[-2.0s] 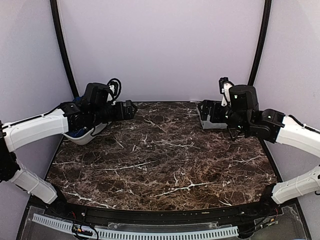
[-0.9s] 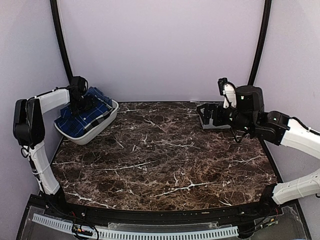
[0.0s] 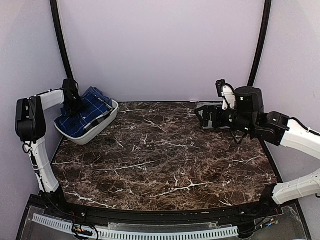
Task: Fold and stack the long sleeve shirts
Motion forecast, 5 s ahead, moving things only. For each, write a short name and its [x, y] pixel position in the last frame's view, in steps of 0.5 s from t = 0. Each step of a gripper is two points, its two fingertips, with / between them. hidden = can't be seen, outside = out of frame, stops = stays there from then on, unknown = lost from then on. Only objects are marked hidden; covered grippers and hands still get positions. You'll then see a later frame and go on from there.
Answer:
blue plaid long sleeve shirt: [84, 115] [82, 96] [137, 84] [137, 114] [144, 145] [146, 154] [146, 155] [146, 155] [146, 155] [147, 155] [176, 164]
robot's left gripper: [80, 111]/[81, 110] [89, 76]/[90, 75] [118, 27]/[119, 27] [130, 23]/[131, 23] [170, 110]/[171, 110] [142, 107]/[146, 107] [152, 122]/[166, 124] [168, 167]/[179, 171] [171, 175]/[183, 181] [172, 177]/[172, 177] [212, 137]/[213, 138]
robot's right gripper: [196, 111]/[215, 109] [193, 112]/[213, 110] [195, 102]/[216, 100] [202, 96]/[223, 95] [194, 110]/[215, 107] [192, 127]/[212, 123] [199, 136]/[218, 134] [207, 129]/[226, 130] [209, 128]/[227, 130] stops

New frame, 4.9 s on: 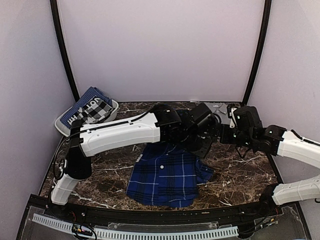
blue plaid long sleeve shirt: [169, 164] [198, 163] [170, 161] [168, 160] [169, 148] [180, 116] [176, 106] [154, 123] [149, 127] stops
robot's left gripper: [203, 150]/[204, 151] [154, 98]/[155, 97] [124, 147]/[124, 147] [127, 135]/[128, 135] [132, 112]/[133, 112] [118, 69]/[118, 69] [95, 68]/[96, 67] [84, 89]/[85, 89] stops
robot's right gripper: [209, 130]/[228, 132] [211, 130]/[229, 132] [199, 146]/[216, 146] [190, 145]/[204, 147] [191, 129]/[192, 129] [213, 80]/[213, 80] [198, 62]/[198, 62] [167, 98]/[177, 98] [205, 127]/[217, 127] [217, 132]/[228, 134] [217, 138]/[227, 138]

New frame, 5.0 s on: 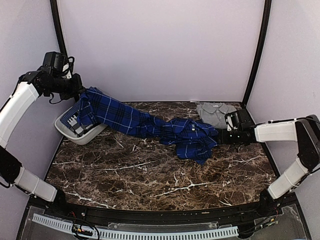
blue plaid long sleeve shirt: [149, 127] [160, 137] [162, 139] [163, 139] [163, 139] [163, 139] [164, 135] [171, 111] [172, 88] [164, 152] [168, 181]
robot's left gripper: [83, 90]/[84, 90] [94, 134]/[97, 133] [110, 132]/[119, 130] [141, 133]/[152, 133] [133, 126]/[143, 126] [132, 128]/[142, 128] [139, 122]/[139, 122] [120, 77]/[120, 77] [68, 18]/[68, 18] [114, 89]/[114, 89] [115, 129]/[122, 128]
robot's right gripper: [217, 138]/[227, 138] [216, 129]/[217, 129] [208, 116]/[208, 116] [207, 111]/[207, 111] [209, 109]/[209, 109] [209, 110]/[209, 110] [212, 109]/[212, 109] [230, 76]/[230, 76] [280, 13]/[280, 13] [208, 89]/[209, 89] [202, 121]/[211, 120]

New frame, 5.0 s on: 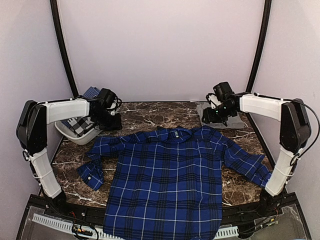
blue plaid long sleeve shirt: [168, 181] [168, 181] [168, 181] [168, 181] [168, 179] [168, 177] [168, 176] [168, 176] [168, 173] [168, 169] [169, 166]
robot's left gripper: [115, 129]/[122, 128] [137, 134]/[144, 134] [139, 149]/[146, 148] [139, 150]/[146, 149] [139, 150]/[146, 149] [139, 151]/[146, 150] [139, 150]/[146, 149] [136, 147]/[143, 146] [120, 145]/[127, 143] [90, 153]/[99, 148] [77, 177]/[86, 169]
robot's right gripper: [202, 121]/[211, 120] [177, 139]/[187, 137] [167, 146]/[176, 143] [165, 140]/[169, 138] [166, 138]/[167, 138] [160, 114]/[168, 110] [164, 116]/[176, 111] [165, 136]/[174, 133] [163, 123]/[173, 121] [158, 123]/[171, 120] [147, 115]/[161, 110]

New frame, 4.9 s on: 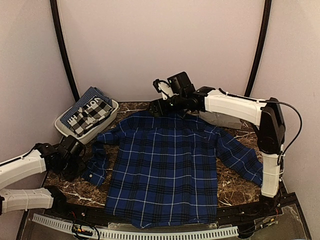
blue plaid long sleeve shirt: [169, 166] [169, 166] [168, 165] [166, 163] [164, 160] [166, 160] [169, 162] [166, 166] [168, 167] [171, 167] [173, 169]
robot's left gripper: [76, 175]/[85, 168] [84, 176]/[92, 169] [81, 164]/[81, 164] [59, 116]/[59, 115] [51, 74]/[52, 74] [71, 60]/[71, 59] [92, 71]/[92, 71] [52, 116]/[52, 115] [76, 107]/[77, 106] [121, 102]/[121, 101] [149, 121]/[149, 121]
robot's right gripper: [148, 112]/[161, 107] [151, 135]/[165, 129] [162, 163]/[175, 155] [172, 177]/[185, 169] [176, 180]/[190, 172] [152, 157]/[166, 151] [124, 134]/[134, 134] [120, 138]/[127, 140] [123, 136]/[131, 139] [148, 116]/[158, 119] [165, 138]/[178, 139]

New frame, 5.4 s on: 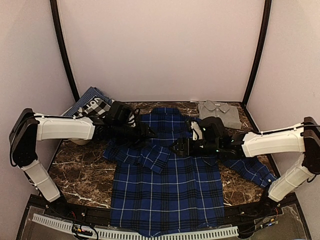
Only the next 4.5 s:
robot's left gripper: [148, 143]/[157, 136] [130, 144]/[138, 139] [145, 158]/[155, 157] [150, 165]/[162, 166] [147, 169]/[159, 170] [150, 163]/[157, 163] [151, 155]/[152, 155] [153, 159]/[153, 159] [154, 157]/[155, 157] [154, 157]/[155, 157]
robot's right gripper: [169, 148]/[182, 149] [162, 159]/[175, 159] [172, 148]/[184, 148] [179, 149]/[191, 150] [178, 150]/[191, 150] [177, 151]/[189, 151] [166, 157]/[178, 156] [157, 154]/[168, 157] [158, 160]/[168, 165] [158, 158]/[161, 160]

